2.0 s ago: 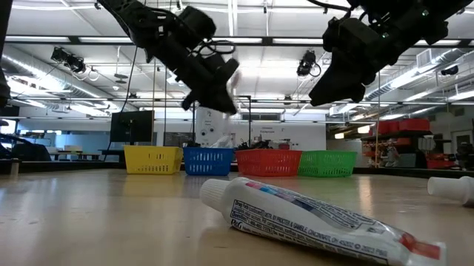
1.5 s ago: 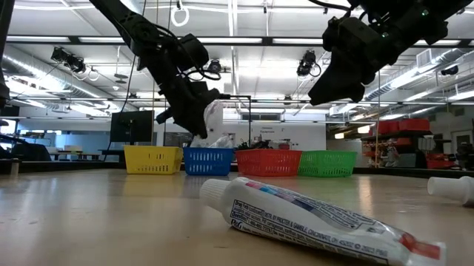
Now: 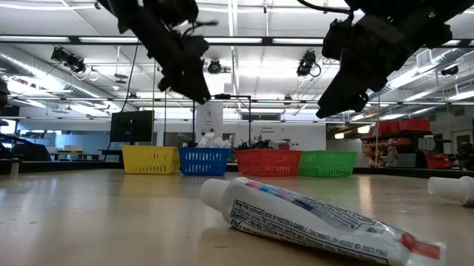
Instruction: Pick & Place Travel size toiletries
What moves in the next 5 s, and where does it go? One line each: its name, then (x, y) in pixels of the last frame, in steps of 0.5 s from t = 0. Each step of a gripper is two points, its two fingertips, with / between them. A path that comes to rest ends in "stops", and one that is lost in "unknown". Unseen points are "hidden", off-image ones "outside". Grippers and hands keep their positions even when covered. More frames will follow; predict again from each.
white toothpaste tube: (317, 220) (317, 220) (317, 220) (306, 217) (303, 215) (312, 218) (313, 218) (326, 207) (307, 123) (302, 94) (303, 87)
robot's left gripper: (204, 103)/(210, 99) (223, 53)/(221, 44) (254, 45)/(245, 27) (268, 155)/(253, 142) (231, 188)/(202, 186) (232, 192)/(204, 193) (240, 211)/(214, 216) (247, 207)/(240, 209) (266, 131)/(265, 132) (264, 96)/(266, 99) (266, 92)/(267, 95)
robot's right gripper: (320, 105)/(319, 116) (377, 101)/(364, 119) (364, 100)/(352, 117) (356, 102)/(345, 117) (354, 98)/(343, 114) (352, 95)/(342, 112) (349, 89)/(339, 107) (349, 87)/(339, 106) (354, 104)/(349, 123) (323, 79)/(323, 103) (323, 87)/(323, 96)

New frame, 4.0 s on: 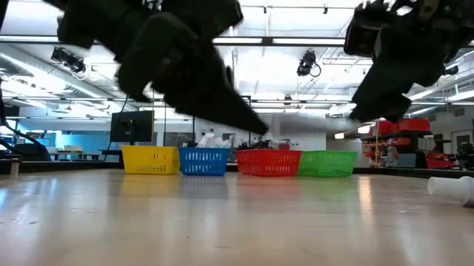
white toothpaste tube: (307, 123) (302, 94) (303, 87) (304, 85) (301, 98) (284, 115) (279, 140) (274, 158) (273, 164) hidden hidden
robot's left gripper: (266, 131)/(265, 132) (264, 96)/(266, 99) (266, 92)/(267, 95) (266, 91)/(268, 96) (261, 95)/(268, 103) (233, 86)/(238, 91) (238, 83)/(240, 79) (242, 87)/(245, 84) (242, 87)/(245, 82) (245, 80)/(246, 73) (246, 79)/(247, 71)
robot's right gripper: (354, 104)/(349, 123) (323, 79)/(323, 103) (323, 87)/(323, 96) (323, 91)/(322, 92) (313, 104)/(313, 104) (293, 119)/(293, 119) (280, 139)/(280, 139) (281, 150)/(284, 150) (281, 134)/(286, 135) (340, 130)/(342, 133) (420, 152)/(421, 155)

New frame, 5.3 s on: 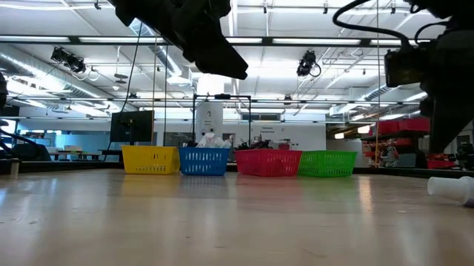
robot's left gripper: (246, 77)/(247, 68) (247, 74)/(246, 65) (246, 74)/(247, 64) (245, 75)/(249, 68) (247, 72)/(251, 64) (247, 72)/(251, 64) (247, 72)/(251, 65) (247, 72)/(251, 65) (247, 71)/(251, 65) (247, 71)/(251, 65) (246, 72)/(254, 58)
robot's right gripper: (436, 147)/(434, 152) (460, 126)/(451, 136) outside outside/(454, 161) outside/(458, 158) outside outside outside outside outside (424, 140)/(428, 143)

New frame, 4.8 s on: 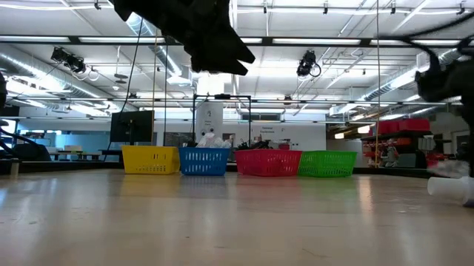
small clear toiletry packet: (455, 170) (355, 85) (315, 68) (305, 66) (300, 68) (299, 70) hidden hidden hidden (165, 131) (157, 141)
robot's left gripper: (247, 72)/(253, 61) (249, 66)/(257, 50) (286, 71)/(296, 49) (295, 76)/(309, 57) (305, 80)/(321, 64) (305, 83)/(313, 75) (307, 82)/(310, 79) (302, 88)/(304, 87) (261, 99)/(263, 98) (179, 121)/(181, 121) (147, 157)/(148, 157)
robot's right gripper: outside (349, 84)/(352, 88) (310, 65)/(313, 70) (300, 61)/(303, 65) (295, 61)/(298, 65) (295, 61)/(298, 65) (294, 63)/(297, 67) (293, 71)/(300, 79) (317, 89)/(323, 95) (320, 91)/(325, 98) (325, 91)/(329, 102)

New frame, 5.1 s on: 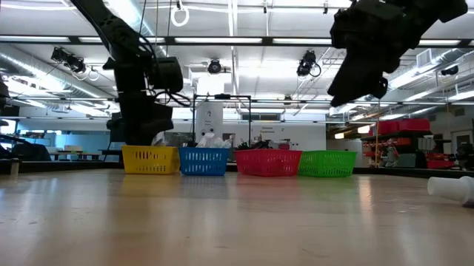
white toothpaste tube: (461, 191) (461, 191) (461, 191) (462, 191) (467, 191) (459, 187) (351, 138) (297, 125) (268, 128) (267, 143) hidden
robot's left gripper: (144, 161)/(146, 162) (144, 164)/(148, 164) (152, 149)/(159, 149) (186, 100)/(192, 97) (188, 101)/(194, 97) (190, 99)/(196, 95) (192, 97)/(197, 94) (201, 87)/(206, 83) (200, 87)/(205, 83) (200, 86)/(205, 83) (194, 77)/(199, 74)
robot's right gripper: (329, 93)/(332, 104) (397, 117)/(385, 130) outside/(449, 128) outside outside outside (363, 148)/(359, 147) (268, 113)/(273, 113) (266, 131)/(269, 132) (263, 142)/(269, 143) (269, 113)/(275, 115)

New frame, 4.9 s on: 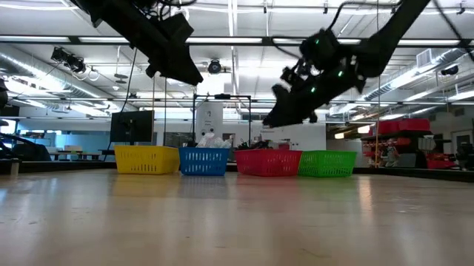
robot's left gripper: (198, 84)/(203, 81) (169, 55)/(172, 52) (147, 55)/(146, 51) (133, 51)/(131, 46) (133, 59)/(131, 54) (132, 69)/(129, 64) stops
robot's right gripper: (263, 124)/(269, 127) (312, 67)/(312, 68) (364, 34)/(364, 34) (395, 24)/(395, 25) (402, 40)/(401, 40) (379, 60)/(378, 60) (372, 65)/(372, 66) (378, 69)/(378, 69) stops

